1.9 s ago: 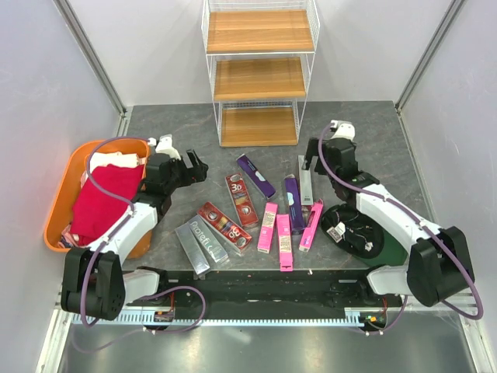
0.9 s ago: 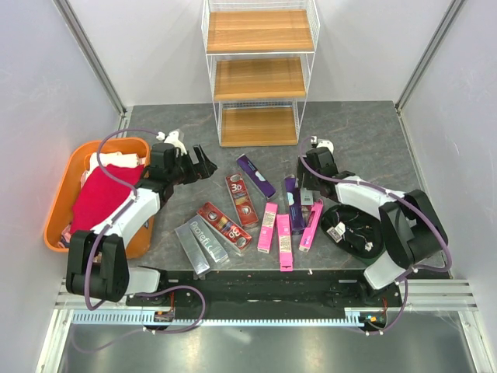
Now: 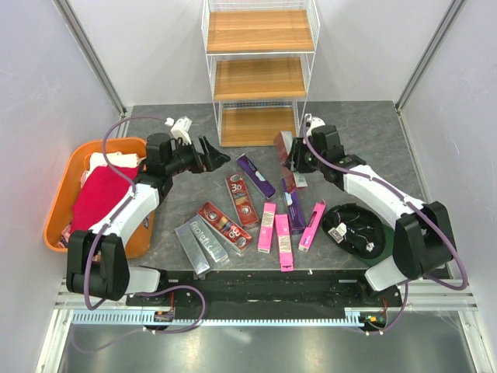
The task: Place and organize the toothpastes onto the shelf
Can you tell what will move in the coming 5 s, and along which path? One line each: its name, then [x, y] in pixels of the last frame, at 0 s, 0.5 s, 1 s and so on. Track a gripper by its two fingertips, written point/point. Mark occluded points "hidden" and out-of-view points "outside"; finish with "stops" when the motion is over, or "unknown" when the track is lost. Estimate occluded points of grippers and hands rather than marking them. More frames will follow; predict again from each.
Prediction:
red toothpaste box: [290, 160] [256, 159] [251, 163] [249, 163] [247, 157] [247, 154] [246, 153] [251, 141] [257, 114] [270, 44] [288, 25]
robot's left gripper: [214, 159]/[230, 158] [236, 153]/[240, 155] [250, 155]/[250, 155] [247, 146]/[247, 145] [245, 140]/[244, 139] [245, 140]/[243, 138] [245, 139]/[243, 136] [235, 137]/[240, 134] [187, 139]/[208, 131] [185, 146]/[207, 138] [183, 146]/[206, 138]
robot's right gripper: [284, 164]/[293, 164] [253, 161]/[256, 160] [245, 173]/[248, 172] [251, 160]/[263, 157] [265, 166]/[278, 165] [264, 173]/[275, 172] [265, 172]/[269, 171] [268, 159]/[273, 159] [276, 133]/[282, 135] [285, 63]/[290, 67] [293, 41]/[297, 50]

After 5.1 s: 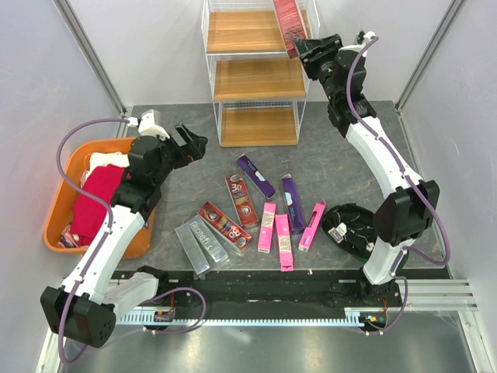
red toothpaste box: [290, 24] [300, 23] [301, 26] [298, 24] stops
red 3D toothpaste box: [241, 200] [241, 200] [241, 200] [241, 200] [241, 200] [241, 200] [241, 200] [241, 200] [241, 200] [238, 194] [234, 178]
robot's left gripper: [183, 146]/[205, 138] [183, 147]/[206, 139] [184, 150]/[206, 142] [184, 152]/[207, 144] [184, 154]/[206, 146] [196, 160]/[217, 153] [227, 174]/[249, 169] [228, 187]/[249, 182] [234, 188]/[248, 186] [223, 174]/[235, 168] [213, 158]/[220, 148]
robot's right gripper: [296, 39]/[300, 49] [302, 30]/[307, 45] [305, 34]/[313, 56] [303, 38]/[306, 48] [298, 44]/[301, 53] [298, 84]/[308, 93] [292, 163]/[308, 169] [288, 171]/[304, 176] [281, 175]/[297, 179] [265, 176]/[282, 176] [241, 189]/[258, 185]

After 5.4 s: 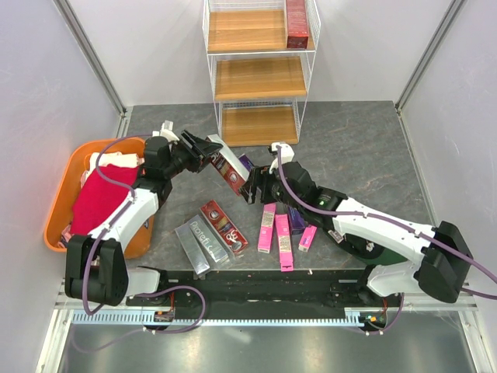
red 3D toothpaste box: [231, 166] [231, 164] [236, 154] [233, 114] [247, 47] [266, 25] [269, 24] [271, 25] stops
robot's left gripper: [216, 154]/[221, 145] [218, 153]/[223, 144] [212, 152]/[223, 137] [189, 146]/[207, 135] [187, 152]/[206, 140] [174, 148]/[197, 139] [167, 145]/[191, 136] [170, 149]/[194, 141] [172, 153]/[195, 145] [175, 155]/[198, 148] [184, 168]/[205, 160]
robot's right gripper: [239, 189]/[259, 185] [238, 185]/[248, 182] [240, 180]/[249, 179] [246, 137]/[253, 139] [246, 68]/[252, 73] [269, 43]/[273, 52] [269, 40]/[272, 49] [270, 35]/[273, 49] [274, 33]/[278, 53] [283, 49]/[290, 68] [291, 74]/[303, 88]

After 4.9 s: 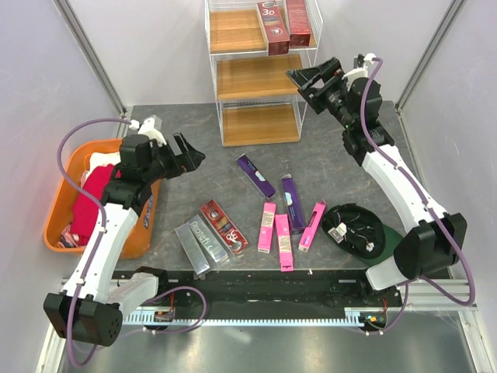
red 3D toothpaste box: [224, 227] [224, 227] [224, 227] [224, 227] [224, 227] [224, 227] [224, 227] [224, 228] [227, 227] [231, 219] [226, 192]
robot's left gripper: [181, 162]/[203, 155] [186, 173]/[207, 166] [186, 175]/[207, 168] [185, 179]/[207, 171] [195, 196]/[216, 188] [203, 200]/[225, 194] [200, 205]/[223, 199] [202, 213]/[225, 208] [218, 209]/[234, 206] [221, 196]/[235, 193] [209, 176]/[217, 168]
robot's right gripper: [290, 72]/[300, 88] [284, 71]/[285, 72] [267, 41]/[268, 42] [271, 88]/[272, 89] [260, 161]/[271, 164] [257, 169]/[271, 172] [257, 173]/[272, 176] [257, 173]/[272, 177] [257, 174]/[272, 178] [257, 176]/[273, 179] [245, 188]/[264, 186]

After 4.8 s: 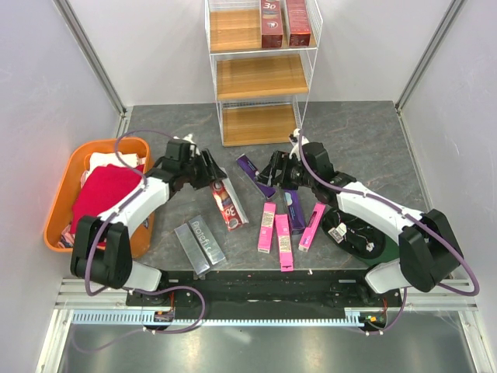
red 3D toothpaste box: [228, 200] [223, 184] [225, 180] [224, 180] [230, 165] [218, 104] [235, 44] [245, 27] [249, 27] stops
robot's left gripper: [215, 182]/[226, 176] [209, 170]/[216, 161] [212, 166]/[217, 156] [209, 167]/[216, 155] [193, 162]/[209, 149] [175, 164]/[196, 152] [176, 169]/[198, 158] [177, 171]/[198, 160] stops
robot's right gripper: [255, 179]/[272, 181] [234, 199]/[254, 193] [236, 200]/[251, 195] [239, 198]/[244, 197] [242, 186]/[247, 186] [232, 141]/[236, 141] [239, 71]/[242, 74] [247, 48]/[249, 53] [247, 43]/[249, 53] [249, 38]/[252, 58] [259, 54]/[265, 73]

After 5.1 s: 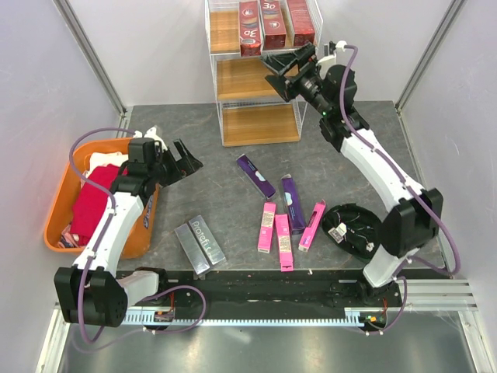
purple toothpaste box: [256, 176] [256, 176] [256, 176] [256, 176] [255, 175] [249, 168] [233, 152] [226, 161] [221, 165] stops
robot's left gripper: [180, 175]/[201, 164] [186, 177]/[206, 167] [208, 185]/[228, 177] [213, 183]/[231, 174] [212, 182]/[231, 173] [210, 180]/[227, 171] [222, 169]/[233, 162] [227, 156]/[232, 152] [227, 158]/[228, 155] [222, 153]/[222, 149] [224, 154]/[223, 150]
robot's right gripper: [261, 58]/[268, 76] [272, 113]/[288, 123] [264, 162]/[287, 160] [252, 182]/[274, 176] [256, 188]/[268, 184] [248, 181]/[258, 178] [232, 164]/[237, 164] [227, 177]/[230, 177] [230, 175]/[238, 175] [239, 181]/[248, 182] [239, 177]/[243, 178]

